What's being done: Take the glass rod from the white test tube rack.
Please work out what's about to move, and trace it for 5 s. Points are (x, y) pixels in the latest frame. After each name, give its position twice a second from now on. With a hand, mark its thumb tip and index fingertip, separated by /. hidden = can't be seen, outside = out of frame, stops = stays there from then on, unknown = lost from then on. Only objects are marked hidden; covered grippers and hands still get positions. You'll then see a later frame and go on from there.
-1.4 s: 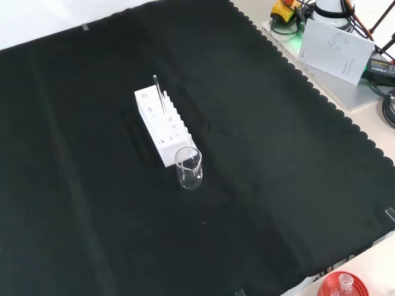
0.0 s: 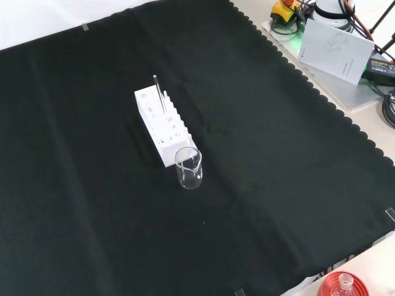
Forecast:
white five-fingered robot hand: outside outside outside (216, 12)/(161, 6) (209, 25)/(153, 22) (202, 37)/(146, 35) (194, 41)/(139, 41) (190, 53)/(138, 56) (188, 64)/(138, 69) (184, 70)/(136, 76) (177, 77)/(133, 81)

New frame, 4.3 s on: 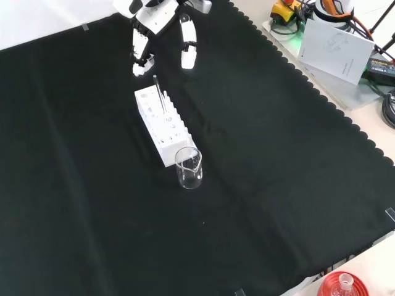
white five-fingered robot hand: (187, 67)/(138, 74) (180, 74)/(134, 79) (173, 81)/(130, 84) (168, 86)/(130, 88) (167, 87)/(140, 90) (166, 88)/(144, 91) (161, 89)/(149, 91) (161, 89)/(149, 91) (164, 91)/(154, 91) (164, 82)/(154, 84) (166, 82)/(155, 83)

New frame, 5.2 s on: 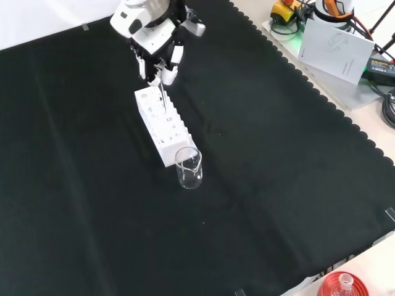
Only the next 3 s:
glass rod: (164, 99) (164, 102) (163, 101) (161, 93) (160, 87) (161, 76) (165, 70)
white five-fingered robot hand: (167, 83)/(156, 84) (167, 89)/(156, 91) (165, 86)/(154, 88) (163, 78)/(152, 81) (162, 71)/(151, 73) (165, 56)/(153, 57) (171, 47)/(159, 47)

